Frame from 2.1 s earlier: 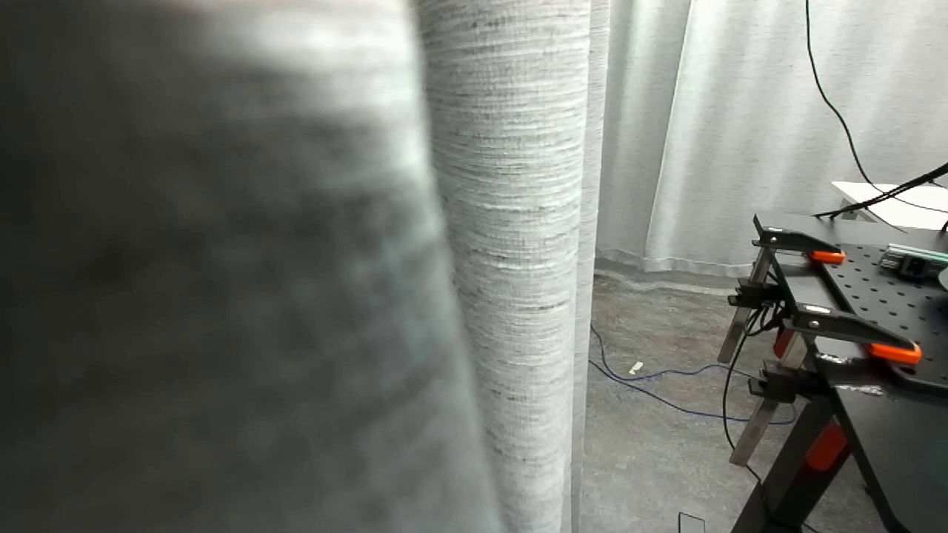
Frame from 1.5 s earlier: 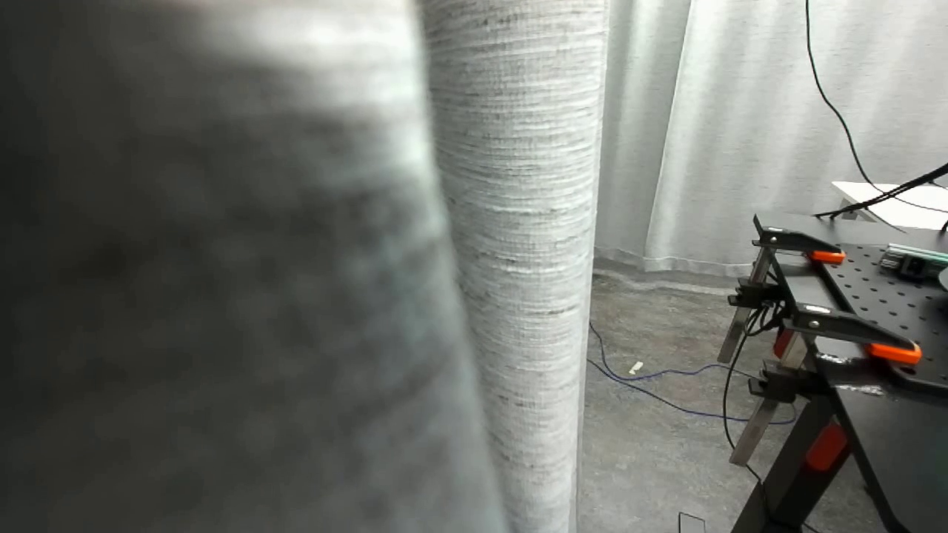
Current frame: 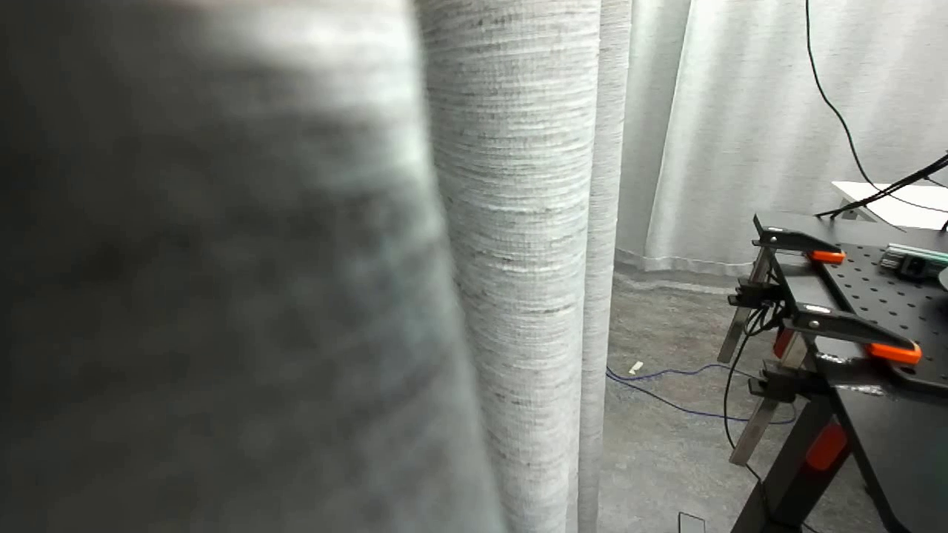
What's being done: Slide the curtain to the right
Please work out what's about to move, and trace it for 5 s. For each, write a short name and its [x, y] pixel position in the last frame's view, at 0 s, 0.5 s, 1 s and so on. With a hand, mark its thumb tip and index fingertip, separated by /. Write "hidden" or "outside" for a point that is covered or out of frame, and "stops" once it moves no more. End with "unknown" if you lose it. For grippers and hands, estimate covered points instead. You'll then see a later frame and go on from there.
white VR controller: hidden hidden hidden hidden hidden [940, 100] [911, 117] [914, 126] [928, 133] [942, 139] [946, 164]
human hand: outside outside outside outside outside [944, 83]/[922, 87] [910, 106]/[884, 112] [912, 118]/[887, 123] [928, 126]/[904, 129] [943, 133]/[921, 135] [946, 163]/[935, 167]

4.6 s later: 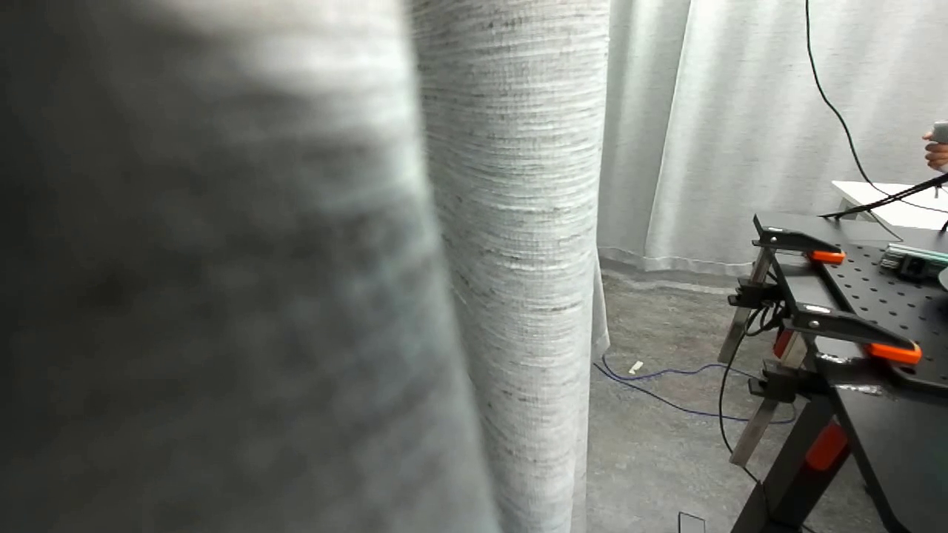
white VR controller: [945, 141] [945, 164] [940, 160] [945, 145] [943, 147] [941, 149] [941, 151] [943, 147] [945, 147] hidden [946, 130]
human hand: [946, 135]/[924, 136] [945, 162]/[930, 167] [940, 155]/[918, 160] [946, 140]/[928, 141] [944, 142]/[925, 144] [942, 143]/[922, 146] [942, 144]/[918, 147] [946, 141]/[923, 144] [946, 143]/[923, 148] outside [946, 126]/[935, 126]

